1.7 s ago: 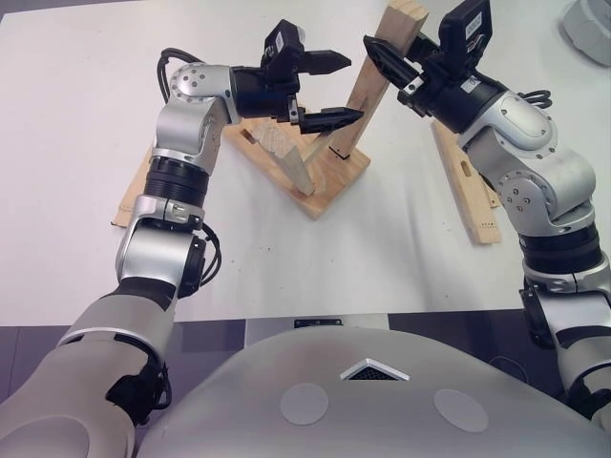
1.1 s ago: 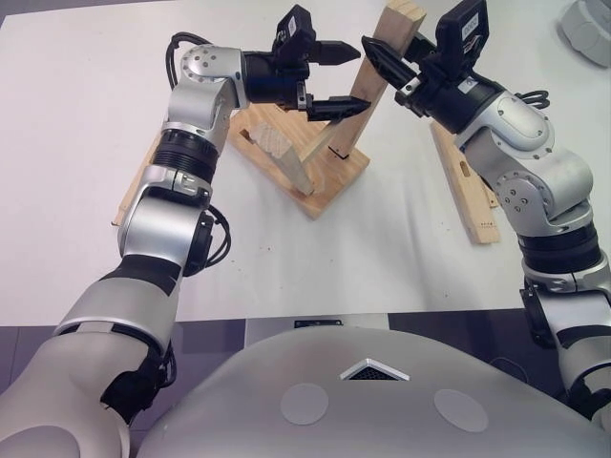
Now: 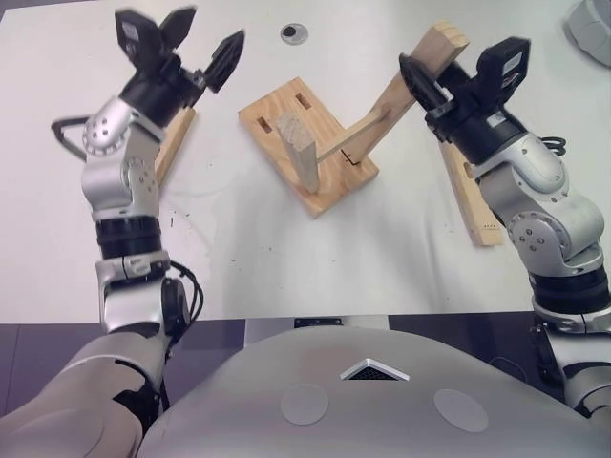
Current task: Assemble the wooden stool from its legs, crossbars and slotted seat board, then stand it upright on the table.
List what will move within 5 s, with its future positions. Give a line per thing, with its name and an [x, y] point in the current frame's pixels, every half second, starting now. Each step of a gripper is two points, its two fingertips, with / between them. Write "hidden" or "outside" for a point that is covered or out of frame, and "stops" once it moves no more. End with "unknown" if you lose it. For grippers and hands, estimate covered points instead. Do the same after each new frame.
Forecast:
slotted wooden seat board: [308, 146] [306, 148] [332, 149] [333, 149] [334, 148] [336, 147] [335, 146] [335, 148] [341, 160] [346, 170] [342, 168]
wooden stool leg: [303, 153] [304, 153] [284, 142] [280, 141] [283, 141] [284, 142] [284, 140] [279, 135] [267, 118] [268, 84] [289, 59]
wooden stool leg: [403, 93] [399, 89] [422, 132] [423, 135] [423, 135] [423, 137] [421, 135] [416, 141] [379, 173] [310, 184] [265, 150]
short wooden crossbar: [350, 135] [350, 132] [349, 151] [347, 154] [349, 153] [350, 153] [349, 151] [345, 152] [322, 157] [294, 141] [286, 111]
left gripper: [196, 8]/[243, 31] [194, 133]/[242, 146] [256, 116]/[289, 146] outside outside [183, 37]/[260, 33] [151, 72]/[218, 66] [206, 90]/[261, 101] [235, 140]/[272, 166] [216, 155]/[254, 178] [245, 147]/[280, 176]
right gripper: [400, 54]/[434, 50] [421, 160]/[449, 144] [376, 178]/[397, 143] [525, 0]/[592, 0] [468, 0]/[527, 0] [470, 38]/[521, 35] [496, 72]/[546, 63] [439, 124]/[480, 103] [390, 188]/[414, 156] [419, 161]/[436, 132] [411, 166]/[421, 137]

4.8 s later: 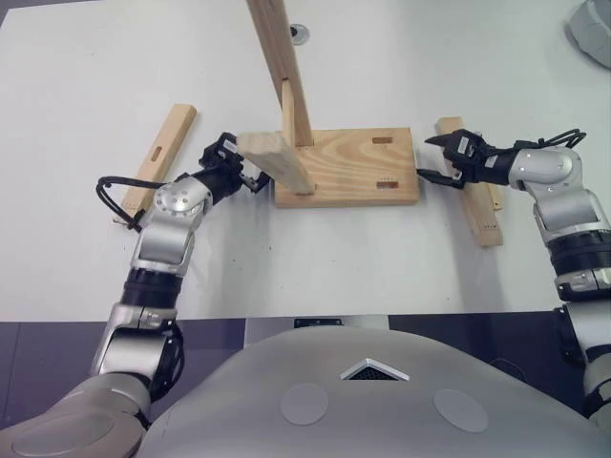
wooden stool leg: [283, 62] [299, 55] [366, 46] [387, 50] stops
wooden stool leg: [277, 162] [248, 131] [269, 66] [289, 53] stops
short wooden crossbar: [288, 116] [283, 103] [321, 65] [340, 61] stops
short wooden crossbar: [485, 174] [485, 174] [485, 174] [484, 173] [482, 161] [502, 114] [515, 85] hidden hidden [341, 37] [186, 82]
left gripper: [239, 137]/[276, 166] [254, 163]/[286, 191] [248, 134]/[285, 157] [206, 112]/[253, 129] [197, 104]/[249, 116] [203, 65]/[260, 76] [254, 23]/[306, 28] [313, 0]/[351, 0] [317, 0]/[346, 0] [271, 18]/[293, 17] [149, 64]/[168, 60]
right gripper: [416, 171]/[424, 141] [403, 160]/[416, 132] [418, 179]/[430, 151] [490, 128]/[524, 108] [478, 178]/[499, 168] [498, 127]/[518, 120] [475, 52]/[495, 49] [424, 0]/[442, 0] [403, 0]/[419, 0] [405, 20]/[418, 18] [440, 70]/[450, 65]

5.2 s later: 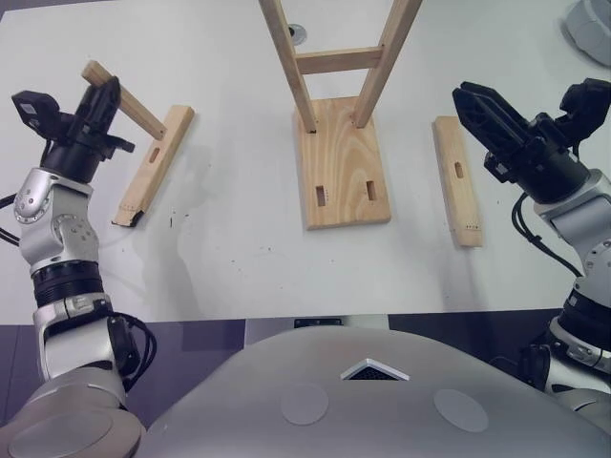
wooden leg with black-marked tip: [155, 167] [155, 167] [153, 166] [151, 165] [149, 163] [146, 163] [147, 161] [151, 158] [145, 150] [127, 114] hidden
short wooden crossbar: [124, 100] [114, 119] [119, 126] [119, 128] [116, 128] [111, 127] [114, 125] [118, 123] [110, 116] [87, 87] hidden
left gripper: [100, 82]/[117, 77] [93, 102]/[106, 97] [100, 110]/[113, 106] [107, 121]/[121, 118] [111, 132]/[128, 131] [112, 139]/[137, 143] [120, 152]/[150, 157] [130, 167]/[159, 173] [124, 171]/[154, 174] [140, 118]/[172, 119] [274, 0]/[312, 0]
right gripper: [453, 91]/[463, 83] [460, 88]/[469, 81] [462, 82]/[472, 76] [463, 79]/[472, 73] [460, 80]/[470, 73] [459, 81]/[468, 74] [457, 86]/[467, 80] [455, 92]/[464, 85] [454, 91]/[464, 85] [461, 81]/[474, 76] outside

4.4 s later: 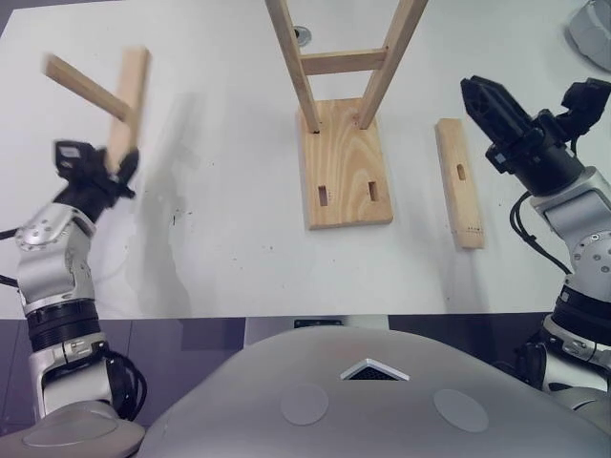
slotted wooden seat board: [344, 162] [344, 162] [344, 162] [344, 162] [344, 162] [344, 162] [348, 161] [357, 158] [365, 156] [369, 152] [368, 152]
wooden stool leg: [387, 50] [387, 50] [387, 50] [387, 50] [387, 50] [387, 50] [389, 48] [393, 45] [398, 42] [403, 39] [402, 39]
wooden stool leg: [289, 53] [289, 53] [289, 53] [289, 53] [289, 53] [289, 53] [292, 53] [298, 54] [306, 52] [314, 49] [313, 49]
short wooden crossbar: [340, 61] [340, 61] [340, 61] [340, 61] [340, 61] [340, 61] [342, 60] [347, 58] [355, 56] [362, 51] [361, 51]
wooden leg with black-marked tip: [127, 114] hidden hidden [320, 5] [430, 68] [480, 119] [462, 128] [460, 122] [466, 124] [475, 119] [475, 119]
short wooden crossbar: [87, 87] hidden hidden hidden [426, 105] [414, 121] [395, 139] [388, 146] [396, 151] [404, 147] [404, 147]
left gripper: [106, 148]/[137, 149] [277, 0]/[310, 0] [265, 0]/[320, 0] [253, 0]/[330, 0] [242, 98]/[300, 109] [247, 157]/[292, 175] [258, 153]/[303, 168] [248, 135]/[294, 145] [234, 124]/[281, 134] [226, 123]/[275, 132] [194, 102]/[249, 103]
right gripper: [461, 81]/[474, 76] outside outside outside [522, 61]/[545, 71] [504, 77]/[527, 85] [478, 90]/[504, 96] [465, 90]/[495, 93] [471, 89]/[508, 89] outside [570, 56]/[609, 62]

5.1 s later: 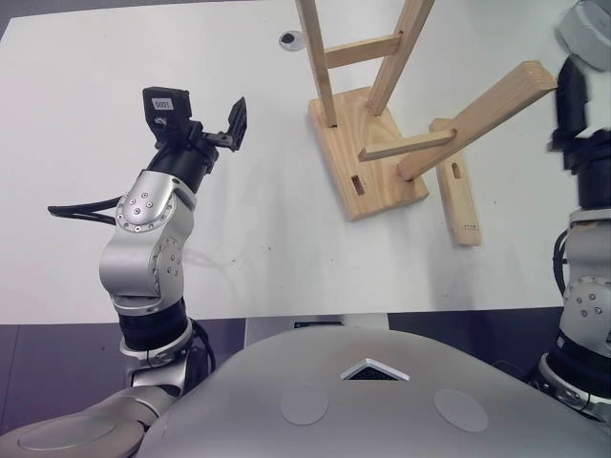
slotted wooden seat board: [368, 152] [368, 152] [368, 152] [368, 152] [368, 152] [368, 152] [368, 152] [367, 151] [354, 146] [350, 145] [345, 143]
short wooden crossbar: [361, 51] [361, 51] [361, 51] [361, 51] [361, 51] [361, 51] [361, 51] [356, 48] [357, 44] stops
wooden leg with black-marked tip: [475, 119] [475, 119] [475, 119] [475, 119] [475, 119] [475, 119] [475, 119] [471, 118] [441, 126] [432, 126] [423, 126]
wooden stool leg: [458, 182] [458, 182] [458, 182] hidden hidden hidden hidden [200, 51] [237, 119] [243, 117] [250, 115]
short wooden crossbar: [404, 147] [404, 147] [404, 147] [404, 147] [404, 147] [404, 147] [404, 147] [398, 147] [368, 142] [360, 140] [351, 138]
left gripper: [187, 96]/[243, 96] [202, 103]/[257, 106] [214, 109]/[267, 114] outside outside outside outside [148, 0]/[172, 0] [203, 75]/[224, 63] [211, 76]/[234, 64] [218, 77]/[243, 64]
right gripper: [570, 56]/[609, 62] [502, 136]/[536, 136] [447, 200]/[476, 196] outside outside [511, 0]/[539, 0] [487, 0]/[520, 0] [501, 136]/[554, 102] [401, 204]/[427, 165] [397, 200]/[422, 162] [392, 197]/[418, 158]

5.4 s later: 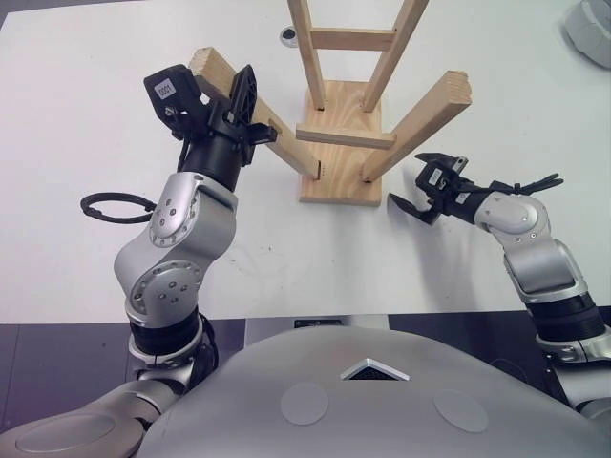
slotted wooden seat board: [342, 142] [336, 141] [330, 137] [325, 130] [320, 123] stops
wooden stool leg: [398, 39] [396, 40] [386, 35] [371, 27] [356, 19] stops
wooden stool leg: [306, 37] [305, 35] [297, 31] [284, 25] [271, 19] stops
short wooden crossbar: [352, 39] [350, 38] [341, 33] [326, 27] [312, 20] stops
wooden leg with black-marked tip: [416, 126] [405, 127] [397, 119] [389, 105] [382, 91] [383, 90] [381, 88] stops
wooden stool leg: [255, 114] [266, 109] [267, 104] [262, 98] [257, 92] [261, 88] [258, 86] [253, 86] stops
short wooden crossbar: [345, 136] [335, 132] [328, 125] [322, 116] [316, 107] stops
left gripper: [224, 78]/[250, 65] [241, 74]/[269, 64] [243, 68]/[272, 59] [235, 61]/[263, 51] [227, 53]/[255, 44] [235, 49]/[263, 40] [216, 42]/[260, 35] outside outside outside [215, 0]/[267, 0]
right gripper: [389, 194]/[414, 156] [384, 194]/[410, 156] [355, 167]/[383, 124] [310, 121]/[342, 70] [264, 76]/[300, 16] outside outside outside outside outside [358, 0]/[406, 0]

